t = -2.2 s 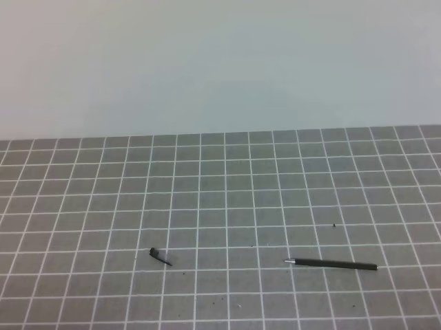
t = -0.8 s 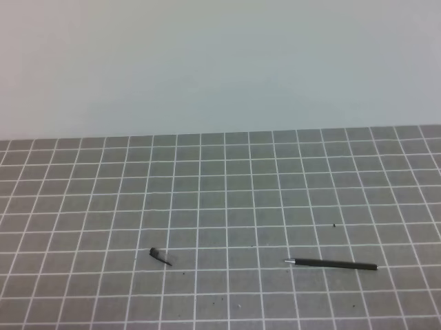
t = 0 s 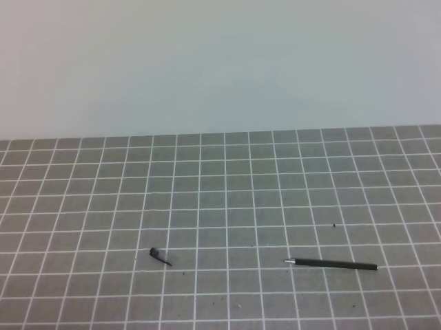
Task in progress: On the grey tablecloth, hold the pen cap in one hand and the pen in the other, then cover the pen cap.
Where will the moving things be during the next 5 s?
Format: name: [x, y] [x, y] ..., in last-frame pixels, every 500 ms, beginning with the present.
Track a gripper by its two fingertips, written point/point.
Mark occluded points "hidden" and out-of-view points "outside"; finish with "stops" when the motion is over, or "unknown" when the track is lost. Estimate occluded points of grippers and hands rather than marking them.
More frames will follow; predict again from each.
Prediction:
left gripper: outside outside outside outside outside outside [20, 305]/[11, 298] [35, 290]/[23, 280] [45, 272]/[56, 240] [85, 278]/[118, 232] [121, 279]/[147, 250]
right gripper: outside outside outside outside outside outside outside outside outside [425, 269]/[427, 251] [421, 280]/[423, 262]

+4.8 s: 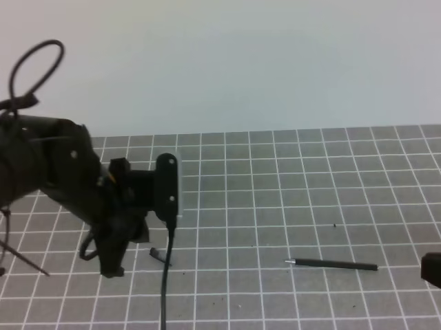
pen cap: [163, 257] [163, 257] [163, 257] [164, 258] [160, 239] [170, 255] [174, 259] [176, 259] [179, 263] [190, 266] [198, 249]
black pen: [331, 264] [331, 264] [331, 264] [331, 264] [331, 264] [331, 264] [331, 264] [332, 264] [338, 248] [356, 178] [348, 181]
left gripper: [115, 275]/[143, 240] [131, 284]/[153, 265] [133, 285]/[154, 266] [133, 290]/[153, 265] [125, 277]/[147, 247] [131, 297]/[156, 265] [136, 302]/[161, 270] [138, 303]/[163, 271] [140, 305]/[166, 274] [151, 301]/[177, 277] [164, 281]/[187, 262]
right gripper: [422, 276]/[424, 257] [419, 287]/[420, 268] [418, 295]/[420, 275] [418, 295]/[420, 275] [422, 244]/[419, 228] [399, 270]/[367, 245] [375, 281]/[350, 264] [360, 287]/[339, 271] [363, 276]/[342, 253] [389, 218]/[360, 185] [386, 171]/[358, 181]

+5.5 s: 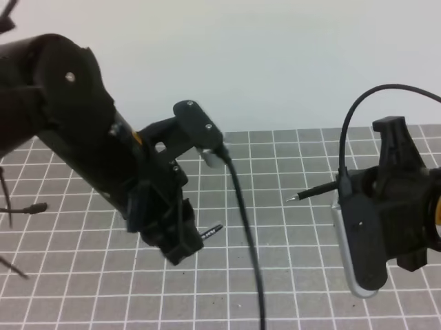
pen cap: [205, 232] [206, 221] [207, 209] [210, 203] [210, 203] [204, 203] [198, 204] [195, 210] [209, 210] [222, 209] [255, 188]
black pen: [340, 184] [319, 182] [298, 179] [284, 171] [269, 172] [252, 177] [238, 181] [234, 188] [250, 196] [266, 204] [295, 198]
left gripper: [178, 261]/[196, 246] [179, 251]/[198, 235] [180, 240]/[199, 223] [183, 234]/[202, 217] [181, 234]/[203, 218] [172, 233]/[196, 218] [166, 234]/[190, 219] [168, 237]/[188, 226] [167, 224]/[183, 210] [166, 212]/[178, 194] [160, 203]/[168, 177]
right gripper: [382, 125]/[355, 177] [353, 128]/[329, 175] [323, 130]/[304, 173] [304, 126]/[288, 165] [291, 128]/[272, 165] [275, 135]/[255, 170] [260, 141]/[240, 175] [254, 149]/[236, 182] [278, 153]/[256, 191] [302, 158]/[277, 199] [327, 162]/[306, 195]

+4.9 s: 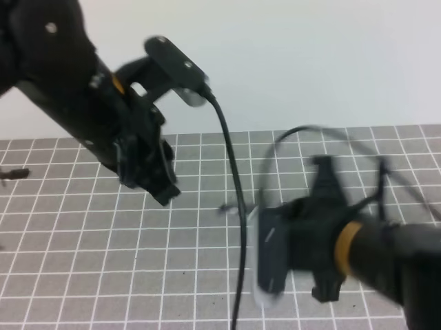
pen cap: [233, 209] [342, 105] [341, 149] [319, 206] [314, 229] stops
black pen: [279, 211] [360, 145] [350, 194] [336, 245] [334, 261] stops
left gripper: [165, 202]/[174, 181] [140, 208]/[142, 160] [116, 247]/[120, 187] [116, 247]/[120, 187] [116, 247]/[121, 187] [114, 240]/[116, 172] [116, 242]/[116, 173] [118, 247]/[118, 180] [120, 250]/[120, 184] [58, 291]/[51, 220] [0, 329]/[0, 265]
right gripper: [321, 161]/[293, 206] [350, 169]/[360, 151] [336, 214]/[347, 196] [319, 264]/[332, 245] [316, 275]/[328, 252] [375, 210]/[379, 157] outside outside outside outside outside

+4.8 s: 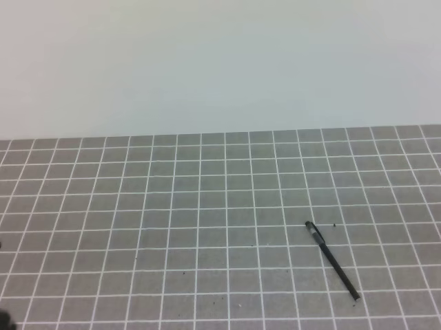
left gripper: [12, 322]/[0, 245] outside [0, 323]/[0, 316] outside outside outside outside outside outside outside outside

